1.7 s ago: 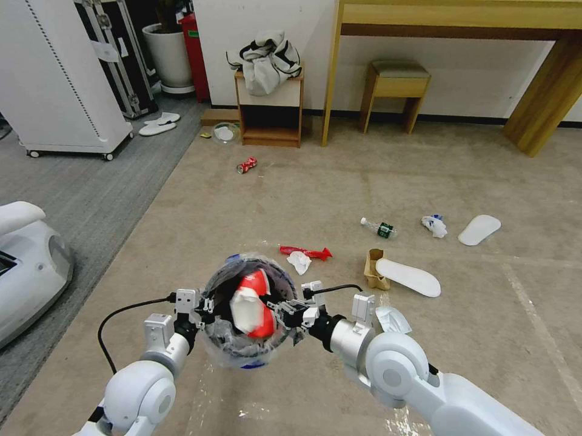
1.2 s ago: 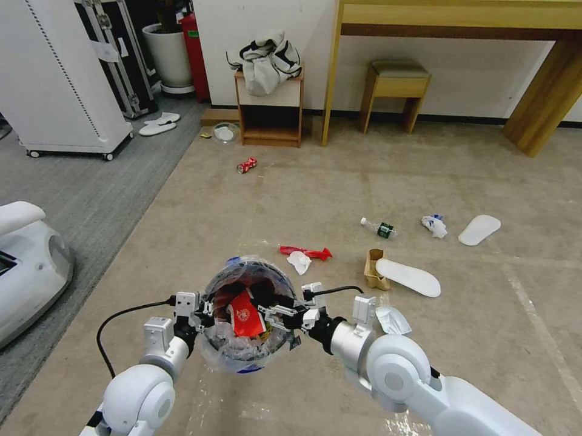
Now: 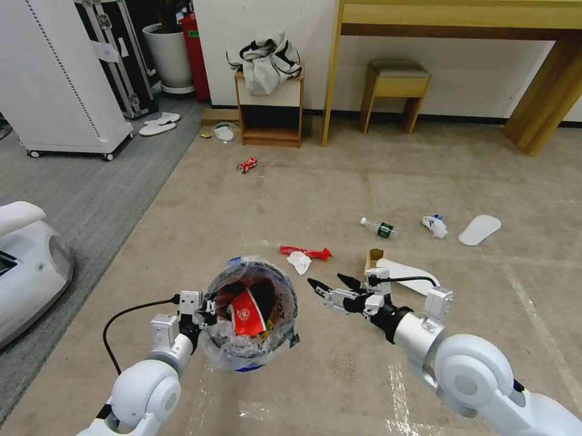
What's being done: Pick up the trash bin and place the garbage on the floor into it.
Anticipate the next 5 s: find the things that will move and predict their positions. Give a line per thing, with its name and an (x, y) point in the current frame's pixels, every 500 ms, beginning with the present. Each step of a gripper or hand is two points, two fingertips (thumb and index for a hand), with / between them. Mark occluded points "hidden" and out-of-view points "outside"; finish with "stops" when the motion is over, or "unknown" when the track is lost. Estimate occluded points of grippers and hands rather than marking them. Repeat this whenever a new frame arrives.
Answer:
trash bin with plastic liner: (248, 313) (248, 305) (266, 296) (281, 290) (279, 291) (269, 293) (261, 294) (264, 295) (266, 296) stops
red and white paper carton: (246, 312) (246, 305) (263, 296) (278, 291) (276, 292) (267, 294) (260, 295) (263, 296) (265, 297) stops
robot's left gripper: (214, 291)/(215, 291) (214, 283)/(214, 284) (227, 276)/(227, 276) (251, 269)/(252, 269) (251, 269)/(251, 269) (232, 273)/(233, 273) (228, 275)/(229, 275) (233, 276)/(234, 276) stops
robot's right gripper: (342, 275)/(312, 278) (384, 262)/(355, 260) (411, 267)/(382, 263) (429, 281)/(399, 276) (438, 293)/(409, 288) (437, 316)/(409, 309) (425, 318)/(397, 311) (425, 324)/(397, 316) (416, 329)/(389, 321) (405, 324)/(378, 316) (399, 320)/(373, 312)

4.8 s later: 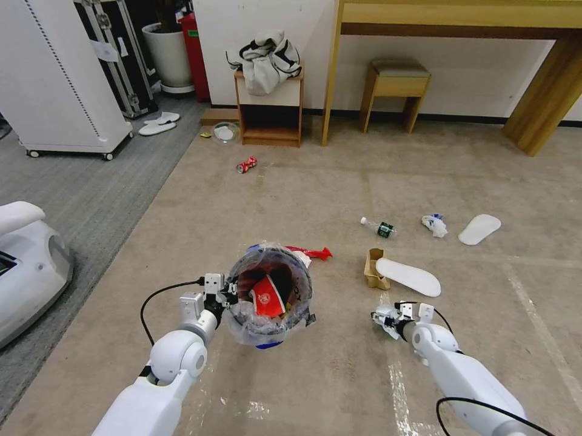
trash bin with plastic liner: (268, 295) (269, 294) (268, 296) (268, 296) (270, 297) (274, 299) (278, 304) (281, 311) (286, 317) (294, 322) (300, 324)
red and white paper carton: (267, 296) (268, 296) (267, 297) (267, 297) (269, 298) (272, 300) (277, 304) (281, 312) (286, 320) (294, 325) (302, 327)
light blue face mask: (393, 322) (393, 322) (391, 322) (388, 320) (397, 315) (418, 295) (418, 262) (396, 235) (366, 228) (333, 253) (313, 284)
robot's left gripper: (237, 276)/(237, 276) (238, 275)/(238, 275) (237, 277)/(237, 277) (237, 277)/(237, 277) (239, 276)/(240, 276) (240, 278)/(241, 278) (248, 280)/(249, 280) (248, 289)/(249, 289) (253, 295)/(253, 295) (259, 297)/(260, 297) (267, 299)/(267, 299)
robot's right gripper: (401, 322)/(375, 314) (394, 315)/(369, 307) (388, 317)/(370, 311) (379, 315)/(376, 314) (389, 315)/(389, 315) (411, 295)/(411, 295) (414, 259)/(414, 259) (396, 224)/(396, 224) (351, 221)/(351, 221) (317, 253)/(317, 253) (300, 288)/(300, 288)

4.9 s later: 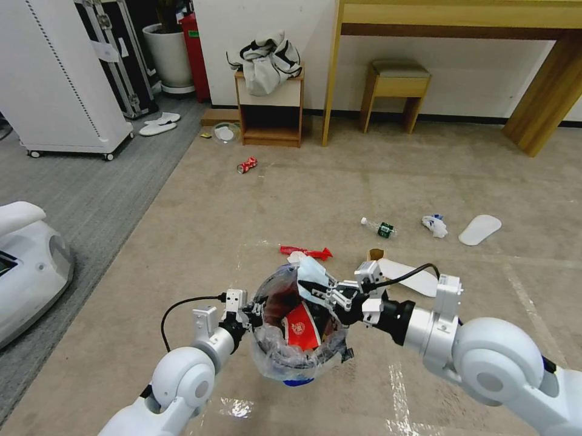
light blue face mask: (315, 281) (306, 298) (301, 310) (311, 302) (319, 294) (327, 281) (320, 287) (319, 286) (320, 283) stops
person's right hand: outside outside outside outside outside outside outside outside outside (169, 27)/(160, 41) (289, 40)/(288, 51)
robot's right gripper: (302, 283)/(302, 283) (296, 302)/(296, 302) (294, 306)/(288, 312) (304, 299)/(283, 319) (310, 292)/(284, 319) (320, 277)/(297, 319) (313, 281)/(296, 332) (303, 296)/(293, 352) (317, 274)/(313, 328) (314, 272)/(311, 326) (314, 269)/(313, 322)

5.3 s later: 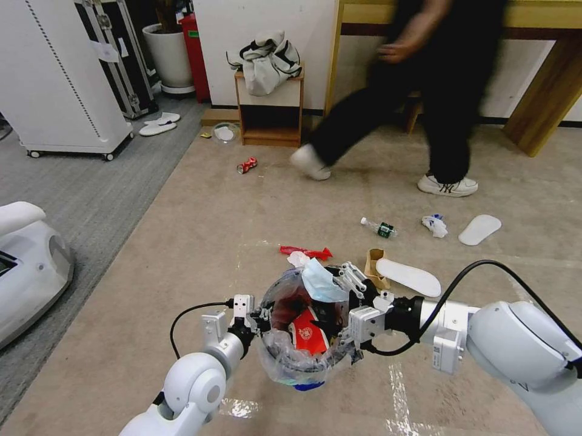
trash bin with plastic liner: (306, 327) (303, 323) (302, 320) (303, 317) (305, 315) (308, 317) (308, 318) (306, 317) (289, 312) (266, 309) (255, 306)
red and white paper carton: (308, 331) (305, 327) (304, 324) (304, 322) (308, 320) (310, 323) (310, 324) (307, 322) (292, 318) (270, 314) (258, 310)
light blue face mask: (323, 282) (319, 282) (320, 284) (324, 290) (324, 308) (327, 307) (322, 313) (310, 322) (295, 319) (272, 315) (261, 311)
robot's left gripper: (272, 303)/(273, 303) (269, 299)/(270, 299) (268, 296)/(268, 296) (268, 295)/(268, 295) (270, 294)/(271, 294) (272, 297)/(273, 297) (273, 297)/(273, 297) (269, 296)/(269, 296) (258, 295)/(259, 295) (231, 293)/(232, 293) (217, 290)/(218, 290)
robot's right gripper: (314, 270)/(314, 322) (307, 272)/(297, 327) (313, 265)/(305, 324) (312, 281)/(313, 342) (314, 297)/(323, 352) (324, 285)/(339, 330) (333, 278)/(347, 319) (334, 270)/(347, 313) (361, 237)/(359, 287) (403, 220)/(380, 266) (424, 232)/(391, 267)

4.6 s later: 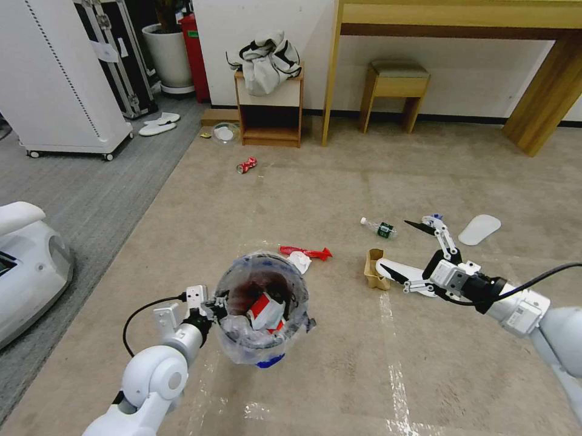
trash bin with plastic liner: (262, 309) (253, 305) (252, 304) (250, 303) (250, 301) (251, 299) (249, 299) (238, 298) (223, 295) (217, 294) (224, 299)
red and white paper carton: (266, 313) (256, 309) (256, 307) (255, 306) (255, 304) (255, 303) (253, 302) (242, 301) (228, 299) (221, 298) (229, 303)
light blue face mask: (268, 314) (259, 310) (258, 308) (258, 306) (257, 305) (257, 303) (256, 302) (244, 301) (230, 299) (223, 298) (231, 303)
white slipper: (408, 277) (408, 277) (408, 277) (408, 277) (412, 289) (420, 312) (424, 323) stops
robot's left gripper: (228, 292)/(228, 292) (217, 289)/(218, 289) (215, 287)/(216, 287) (214, 286)/(214, 286) (215, 285)/(215, 285) (215, 284)/(216, 284) (215, 285)/(215, 285) (204, 281)/(205, 281) (186, 284)/(186, 284) (180, 282)/(180, 282) (191, 287)/(192, 287)
robot's right gripper: (408, 222)/(383, 266) (427, 235)/(393, 267) (436, 239)/(397, 266) (434, 245)/(395, 271) (434, 242)/(396, 270) (433, 243)/(395, 271) (433, 247)/(395, 274) (431, 258)/(396, 286) (396, 258)/(367, 285) (399, 261)/(370, 282) (413, 269)/(384, 282)

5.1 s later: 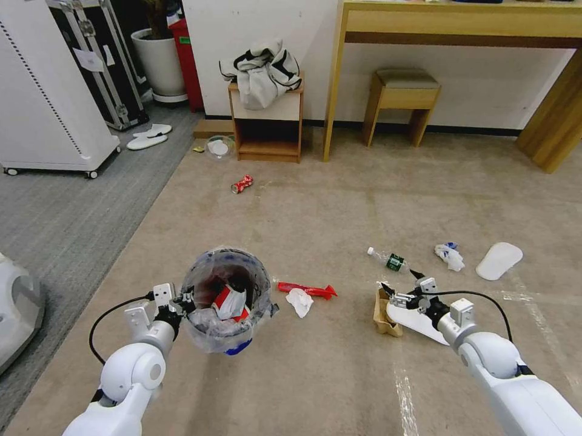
trash bin with plastic liner: (226, 301) (228, 305) (231, 307) (232, 307) stops
robot's left gripper: (191, 287)/(192, 287) (193, 291)/(194, 291) (195, 294)/(196, 294) (198, 292)/(198, 292) (198, 293)/(199, 293) (198, 294)/(198, 294) stops
robot's right gripper: (413, 270)/(384, 283) (411, 296)/(382, 303) (413, 305)/(384, 308) (422, 306)/(392, 309) (441, 301)/(413, 316) (435, 306)/(409, 325) (437, 314)/(412, 334) (437, 312)/(414, 332) (427, 308)/(405, 326) (429, 304)/(406, 321) (427, 302)/(404, 319)

